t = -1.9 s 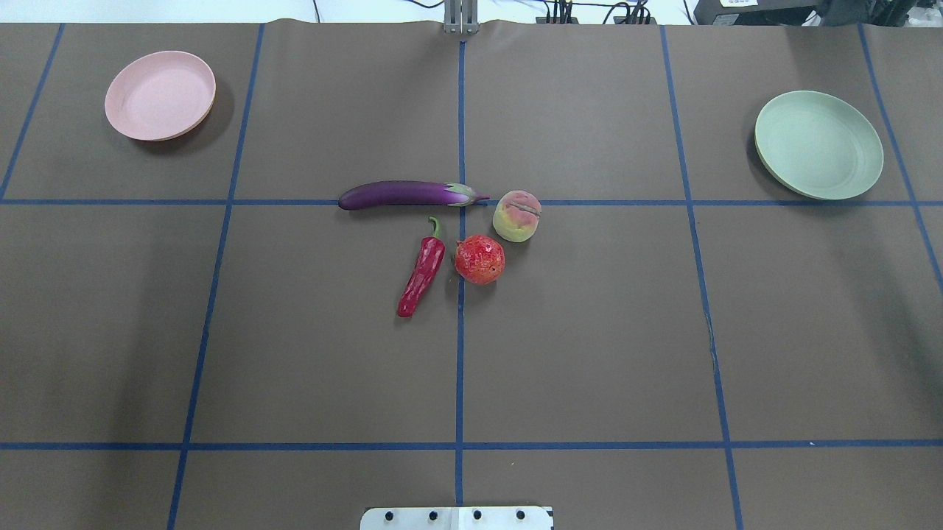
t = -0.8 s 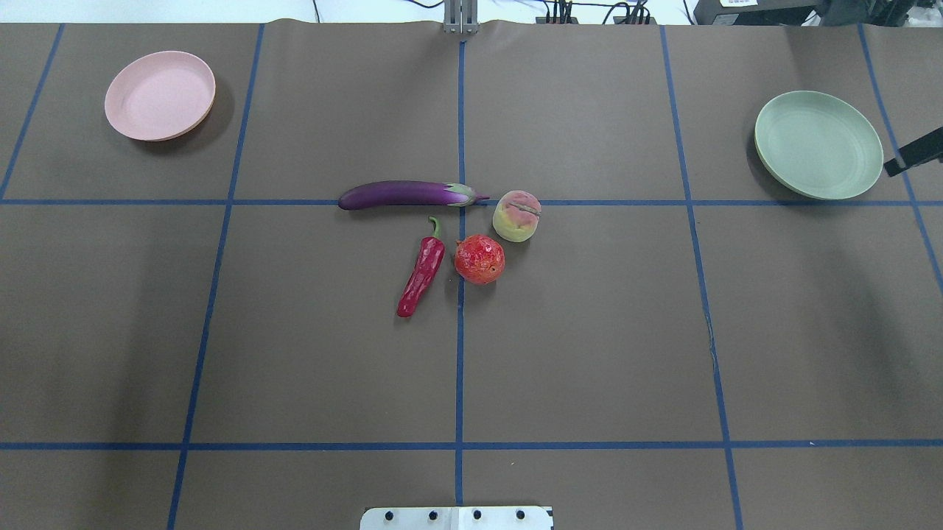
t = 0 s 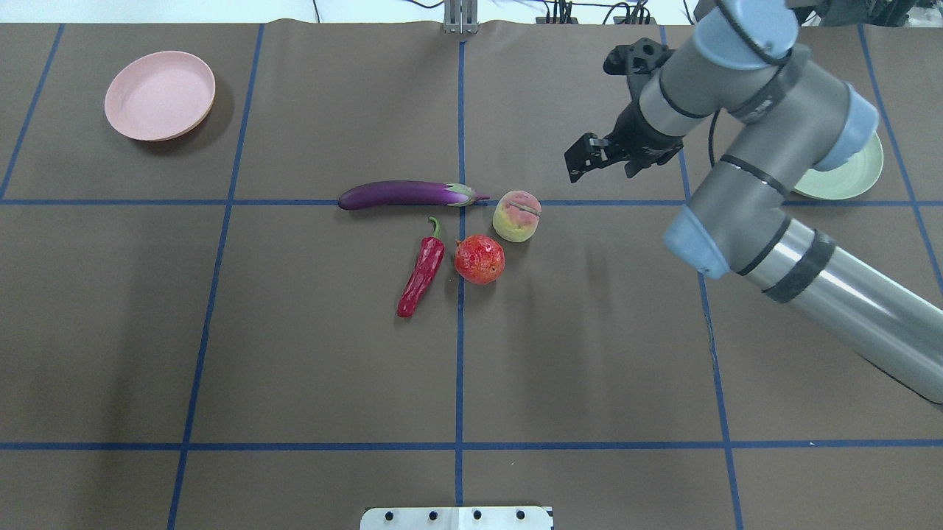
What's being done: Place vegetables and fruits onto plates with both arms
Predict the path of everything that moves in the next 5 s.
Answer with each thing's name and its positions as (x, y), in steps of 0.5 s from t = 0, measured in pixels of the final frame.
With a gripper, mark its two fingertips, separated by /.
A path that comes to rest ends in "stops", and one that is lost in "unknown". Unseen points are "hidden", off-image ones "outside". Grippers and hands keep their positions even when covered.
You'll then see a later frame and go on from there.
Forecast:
yellow-pink peach: (517, 215) (517, 215) (517, 215) (517, 215) (529, 205) (547, 188) (701, 134) (818, 126) (840, 138) stops
robot's right gripper: (573, 179)/(623, 174) (494, 192)/(544, 189) (489, 210)/(541, 205) (494, 222)/(544, 215) (500, 223)/(543, 217) (548, 186)/(591, 177) (682, 146)/(721, 130) (808, 143)/(838, 122) (829, 154)/(857, 133) (818, 132)/(855, 111) (716, 112)/(753, 91)

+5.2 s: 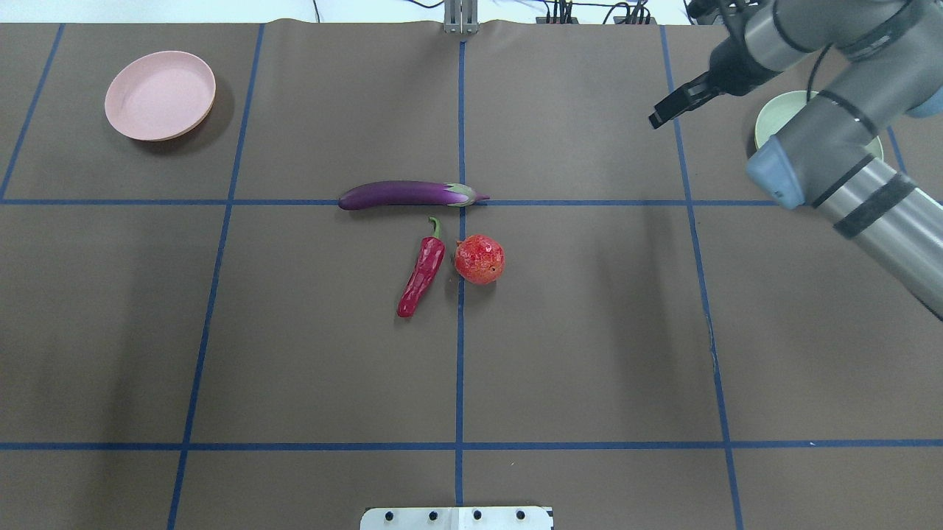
red pomegranate: (479, 259) (479, 259) (479, 259) (480, 265) (479, 261) (474, 262) (490, 234) (591, 177) (739, 129) (809, 137) (818, 152)
robot's right gripper: (653, 126)/(692, 106) (528, 172)/(575, 154) (476, 220)/(524, 199) (461, 249)/(508, 226) (456, 265)/(503, 240) (454, 281)/(500, 256) (458, 260)/(497, 240) (560, 177)/(601, 166) (721, 140)/(761, 128) (818, 153)/(854, 137) (839, 139)/(887, 125)

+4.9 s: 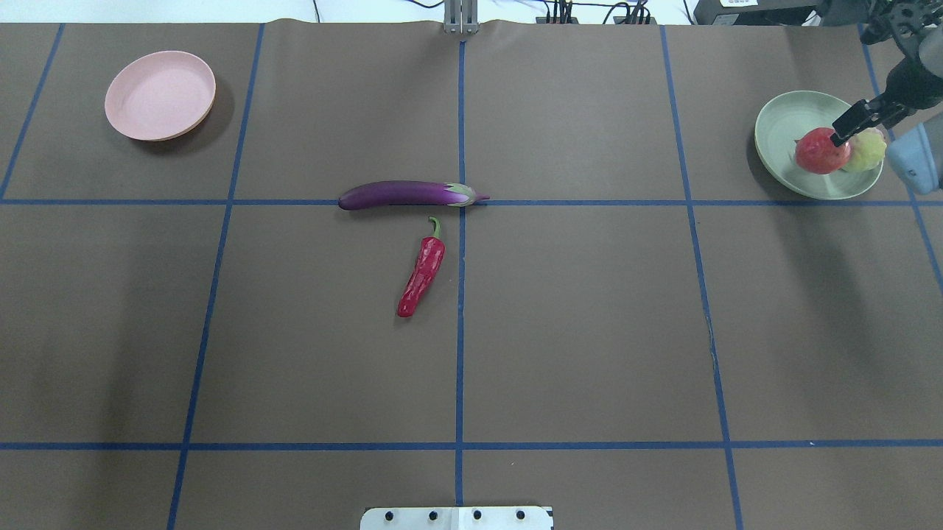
robot's left gripper: outside outside outside outside outside/(43, 130) (175, 142)/(212, 161) (276, 149)/(305, 181) (343, 157)/(366, 197) (369, 156)/(390, 197) (367, 161)/(385, 203) (360, 173)/(373, 201)
robot's right gripper: (833, 145)/(878, 129) (915, 134)/outside outside outside outside outside stops

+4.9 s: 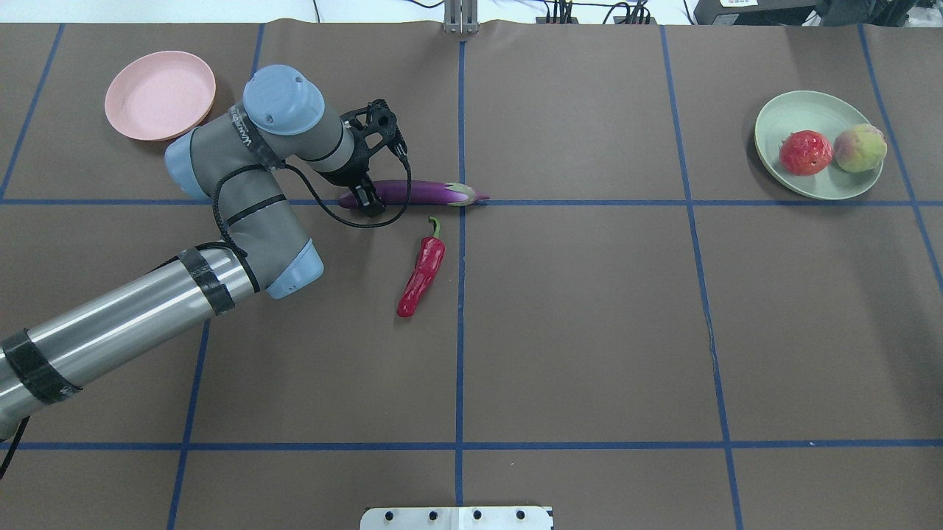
purple eggplant: (410, 194) (384, 164) (318, 132) (229, 99) (140, 66) (152, 78) stops
robot's left gripper: (364, 172)/(378, 204) (336, 163)/(346, 181) (253, 139)/(271, 150) (113, 103)/(134, 105) (105, 101)/(124, 98) (109, 97)/(150, 92) (141, 86)/(188, 83) (284, 150)/(331, 145) (399, 214)/(451, 213) (419, 236)/(466, 239) (406, 242)/(451, 245)

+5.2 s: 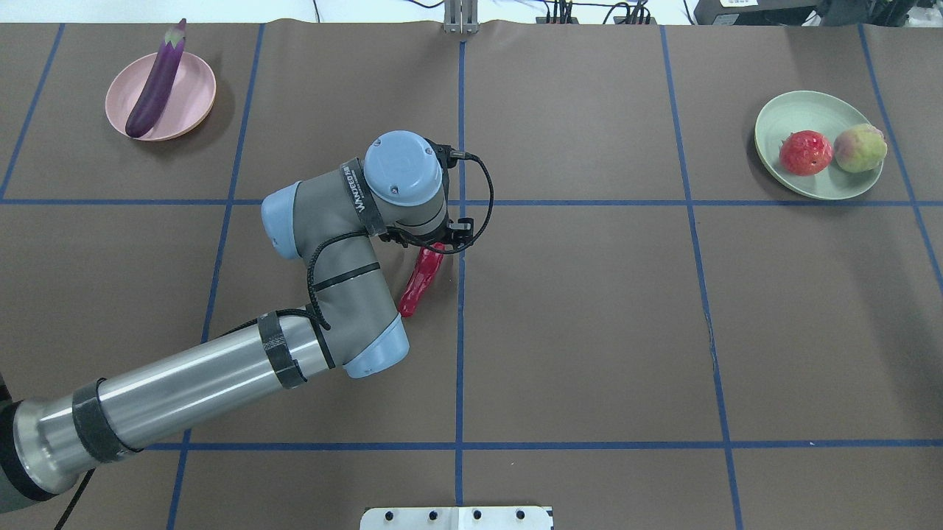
red chili pepper: (423, 272) (420, 274) (407, 252) (322, 190) (200, 115) (159, 92) (170, 103) stops
robot's left gripper: (404, 248)/(443, 251) (411, 257)/(434, 259) (398, 233)/(420, 235) (297, 133)/(318, 137) (183, 78)/(204, 83) (136, 57)/(179, 72) (116, 56)/(168, 72) (2, 93)/(55, 108) outside outside outside

